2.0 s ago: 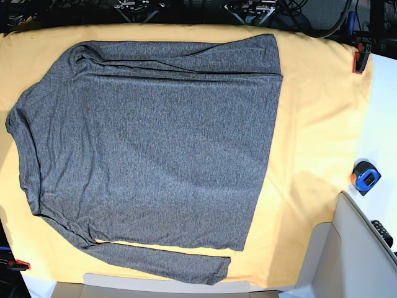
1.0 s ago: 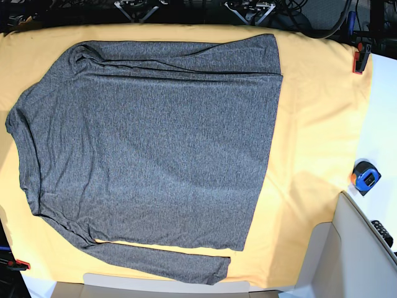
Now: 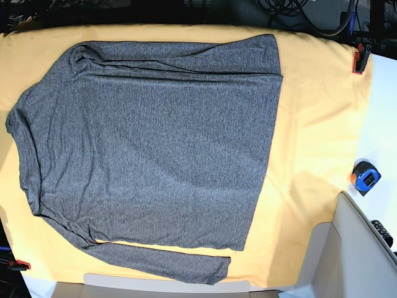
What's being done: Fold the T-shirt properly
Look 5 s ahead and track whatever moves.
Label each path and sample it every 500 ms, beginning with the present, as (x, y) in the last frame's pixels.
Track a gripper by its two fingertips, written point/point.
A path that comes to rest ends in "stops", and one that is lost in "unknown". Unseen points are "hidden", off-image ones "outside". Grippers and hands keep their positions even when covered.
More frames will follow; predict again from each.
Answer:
robot's left gripper: outside (285, 15)/(282, 15) (286, 25)/(276, 22) (288, 42)/(279, 39) (282, 44)/(273, 41) (281, 44)/(272, 41) (281, 44)/(271, 41) (280, 43)/(271, 40) (278, 43)/(269, 40) (287, 49)/(278, 49) (283, 46)/(274, 47)
robot's right gripper: outside (117, 10)/(117, 10) (126, 36)/(121, 35) (112, 49)/(109, 46) (95, 24)/(92, 20) (89, 35)/(85, 31) (92, 36)/(90, 31) (91, 45)/(90, 41) (95, 48)/(95, 47) (105, 51)/(105, 51) (105, 52)/(105, 51)

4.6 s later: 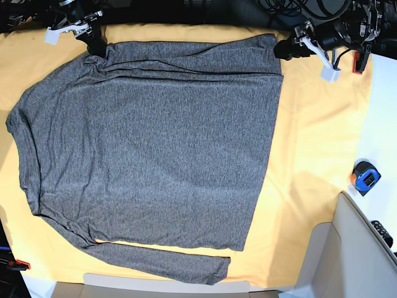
grey long-sleeved T-shirt: (144, 152) (144, 152) (144, 152) (144, 152) (143, 150) (143, 154) (142, 162) stops
robot's left gripper: (286, 47)/(277, 47) (279, 43)/(271, 44) (271, 39)/(268, 40) (268, 41)/(267, 40) (264, 43)/(264, 43) (260, 46)/(260, 45) (261, 92)/(260, 91) (272, 101)/(271, 101) (272, 89)/(264, 88) (271, 87)/(264, 86) (269, 85)/(262, 83)
robot's right gripper: (105, 51)/(105, 51) (105, 51)/(105, 51) (105, 51)/(105, 51) (101, 46)/(101, 46) (90, 31)/(89, 31) (84, 38)/(84, 38) (80, 89)/(79, 89) (86, 93)/(86, 92) (92, 85)/(82, 82) (48, 65)/(36, 59) (48, 74)/(44, 64)

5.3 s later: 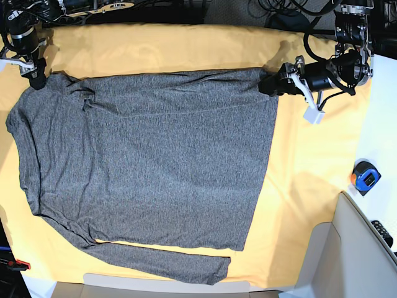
grey long-sleeved T-shirt: (141, 165) (141, 165) (141, 165) (141, 165) (141, 165) (141, 163) (141, 150) (140, 137) (139, 129) (137, 139) (137, 149)
robot's left gripper: (269, 84)/(262, 83) (269, 84)/(262, 83) (289, 92)/(283, 92) (276, 75)/(269, 75) (263, 72)/(259, 72) (262, 71)/(262, 71) (276, 70)/(276, 70) (287, 51)/(287, 51) (286, 42)/(285, 41) (283, 70)/(283, 69) (289, 98)/(288, 98)
robot's right gripper: (46, 84)/(44, 74) (48, 100)/(47, 89) (50, 92)/(50, 91) (51, 91)/(50, 90) (51, 87)/(51, 86) (48, 78)/(48, 77) (38, 69)/(38, 68) (35, 56)/(34, 55) (33, 46)/(33, 45) (33, 66)/(33, 65) (41, 104)/(40, 103)

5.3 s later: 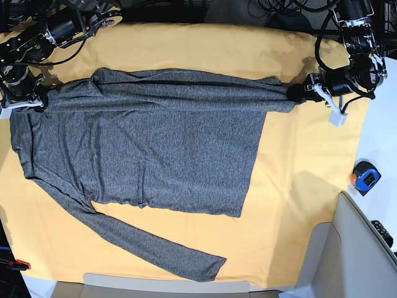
robot's left gripper: (291, 93)/(291, 93) (294, 88)/(293, 88) (286, 87)/(282, 87) (294, 89)/(288, 89) (293, 89)/(287, 88) (292, 90)/(286, 89) (292, 86)/(286, 85) stops
robot's right gripper: (48, 106)/(48, 105) (47, 105)/(46, 104) (38, 101)/(31, 93) (36, 101)/(24, 88) (42, 98)/(30, 86) (38, 91)/(24, 80) (78, 78)/(69, 68) (78, 70)/(67, 60) (97, 76)/(85, 68) (92, 68)/(91, 68) (90, 90)/(89, 89)

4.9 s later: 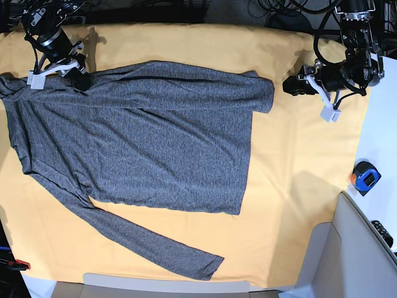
robot's left gripper: (292, 85)/(285, 84) (292, 84)/(285, 83) (291, 84)/(285, 83) (291, 83)/(285, 82) (273, 78)/(266, 71) (258, 56)/(255, 46) (270, 67)/(268, 58) (271, 72)/(270, 62) (269, 84)/(268, 75) (268, 75)/(267, 66) (267, 70)/(267, 70)
robot's right gripper: (90, 81)/(90, 81) (85, 118)/(84, 118) (108, 132)/(108, 132) (106, 132)/(101, 123) (86, 114)/(75, 109) (80, 92)/(68, 87) (81, 89)/(69, 84) (82, 87)/(69, 82) stops

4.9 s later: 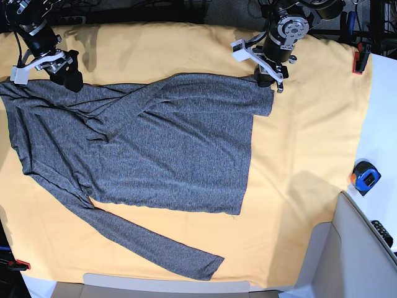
robot's left gripper: (267, 72)/(267, 69) (268, 78)/(268, 77) (271, 96)/(271, 95) (256, 121)/(256, 120) (253, 140)/(253, 140) (275, 162)/(275, 161) (253, 141)/(249, 131) (195, 102)/(195, 90) (161, 105)/(163, 92) (153, 100)/(155, 87) (159, 94)/(160, 89)
robot's right gripper: (82, 84)/(69, 79) (82, 84)/(69, 79) (82, 84)/(69, 79) (82, 84)/(69, 79) (82, 84)/(69, 79) (85, 78)/(74, 72) (86, 77)/(75, 71) (86, 77)/(75, 71) (86, 75)/(76, 68) stops

